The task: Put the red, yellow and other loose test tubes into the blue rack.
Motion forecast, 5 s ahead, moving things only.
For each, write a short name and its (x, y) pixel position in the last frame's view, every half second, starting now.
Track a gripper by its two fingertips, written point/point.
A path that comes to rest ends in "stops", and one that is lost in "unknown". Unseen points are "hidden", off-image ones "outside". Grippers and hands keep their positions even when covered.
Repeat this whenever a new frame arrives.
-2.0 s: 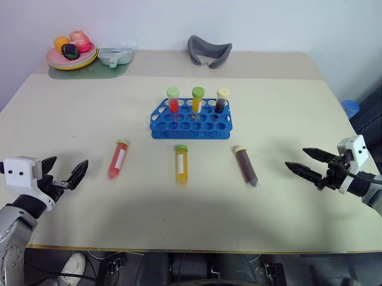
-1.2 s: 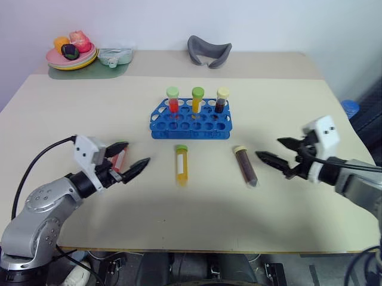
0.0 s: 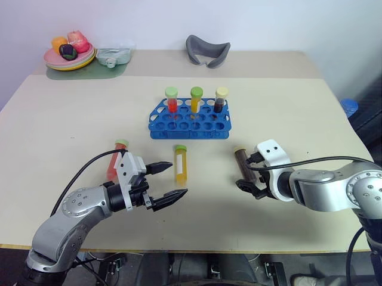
brown test tube with cream cap: (245, 166) (257, 165) (261, 164) (257, 164) (259, 166) (259, 166) (260, 165) (257, 162) (239, 147) (220, 132) (221, 104)
left gripper: (173, 164)/(188, 189) (173, 162)/(188, 187) (177, 159)/(192, 185) (177, 157)/(193, 183) (177, 156)/(193, 181) (179, 157)/(193, 184) (182, 165)/(194, 194) (184, 171)/(195, 201) (178, 165)/(191, 193) (172, 159)/(187, 185) (170, 145)/(188, 167)
right gripper: (236, 183)/(248, 161) (249, 183)/(260, 159) (250, 175)/(262, 153) (249, 178)/(263, 155) (251, 177)/(266, 150) (252, 175)/(266, 148) (254, 174)/(267, 154) (253, 171)/(265, 161) (236, 158)/(248, 147) (220, 145)/(230, 133) (214, 113)/(228, 108)

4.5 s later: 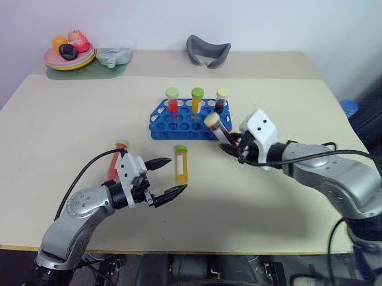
brown test tube with cream cap: (220, 132) (221, 104) (220, 99) (220, 108) (219, 118) (219, 120) (219, 120) (218, 119) stops
yellow test tube with green cap: (181, 165) (181, 165) (181, 165) (181, 165) (181, 165) (181, 165) (181, 165) (182, 165) (188, 165) (195, 166) (206, 165)
red test tube with light green cap: (117, 160) (117, 160) (117, 160) (117, 160) (117, 160) (117, 160) (117, 160) (113, 162) (111, 162) stops
left gripper: (172, 159)/(187, 185) (170, 145)/(188, 167) (167, 136)/(187, 156) (167, 134)/(187, 153) (166, 132)/(187, 150) (153, 137)/(173, 156) (132, 146)/(149, 167) (120, 152)/(136, 174) (119, 158)/(135, 180) (118, 164)/(133, 185) (128, 162)/(143, 185)
right gripper: (220, 145)/(230, 133) (214, 113)/(228, 108) (211, 107)/(228, 103) (209, 113)/(230, 107) (207, 119)/(232, 111) (200, 128)/(223, 115) (187, 147)/(207, 125) (176, 160)/(193, 132) (180, 165)/(196, 141) (184, 169)/(199, 149) (195, 180)/(204, 156)

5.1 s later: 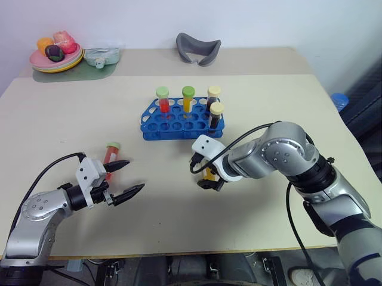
yellow test tube with green cap: (208, 165) (214, 163) (219, 163) (222, 163) (220, 165) (219, 165) (209, 156) (199, 146) (191, 116) (191, 102) (191, 104)
left gripper: (130, 161)/(145, 184) (137, 159)/(152, 181) (145, 156)/(160, 180) (151, 155)/(166, 178) (151, 157)/(165, 182) (153, 157)/(167, 181) (150, 153)/(166, 176) (148, 149)/(164, 172) (147, 139)/(166, 159) (146, 130)/(168, 147) (146, 129)/(168, 144)
right gripper: (198, 183)/(205, 158) (204, 182)/(211, 157) (209, 176)/(220, 154) (213, 171)/(228, 153) (215, 171)/(227, 160) (217, 172)/(227, 162) (208, 164)/(218, 153) (200, 156)/(209, 144) (189, 126)/(201, 117) (186, 111)/(199, 105) (185, 111)/(198, 107)

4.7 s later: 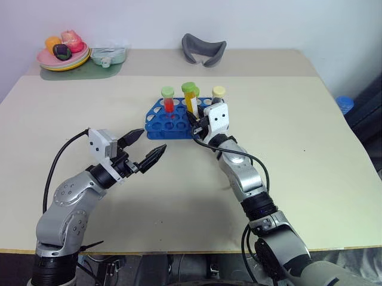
yellow test tube with green cap: (191, 103) (190, 105) (192, 108) (193, 115) (195, 120) stops
left gripper: (144, 129)/(167, 144) (147, 129)/(169, 144) (147, 130)/(170, 145) (142, 131)/(164, 146) (128, 130)/(151, 142) (104, 125)/(131, 130) (99, 147)/(126, 153) (99, 152)/(126, 158) (99, 154)/(128, 159) (102, 151)/(131, 153) (108, 151)/(128, 152)
right gripper: (186, 111)/(199, 105) (184, 111)/(197, 107) (186, 114)/(199, 111) (180, 113)/(200, 101) (174, 101)/(202, 80) (210, 170)/(218, 138) (214, 178)/(220, 145) (211, 178)/(218, 145) (209, 178)/(215, 146) (208, 176)/(215, 144) (207, 174)/(215, 143)

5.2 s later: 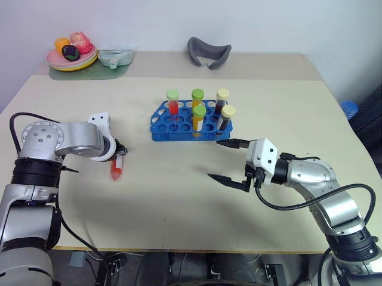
red test tube with light green cap: (117, 160) (109, 148) (122, 73) (152, 93) (161, 104) (168, 108) (175, 108) (174, 109) (173, 109) stops
left gripper: (111, 152)/(125, 152) (104, 141)/(118, 142) (115, 64)/(131, 64) (145, 82)/(161, 83) (153, 94)/(168, 95) (161, 99)/(175, 100) (169, 100)/(184, 102) (169, 101)/(183, 104) (168, 102)/(182, 103) stops
right gripper: (207, 174)/(215, 142) (207, 172)/(215, 140) (207, 161)/(216, 130) (222, 147)/(239, 123) (223, 144)/(241, 121) (223, 142)/(241, 119) (223, 141)/(242, 119) (224, 146)/(242, 123) stops

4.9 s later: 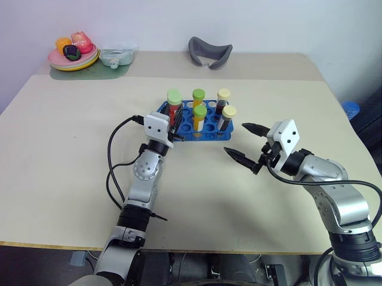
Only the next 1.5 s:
left gripper: (168, 103)/(182, 104) (169, 107)/(182, 109) (159, 105)/(183, 115) (119, 125)/(145, 139)
right gripper: (224, 147)/(241, 124) (224, 148)/(241, 124) (224, 148)/(241, 125) (251, 161)/(267, 138)

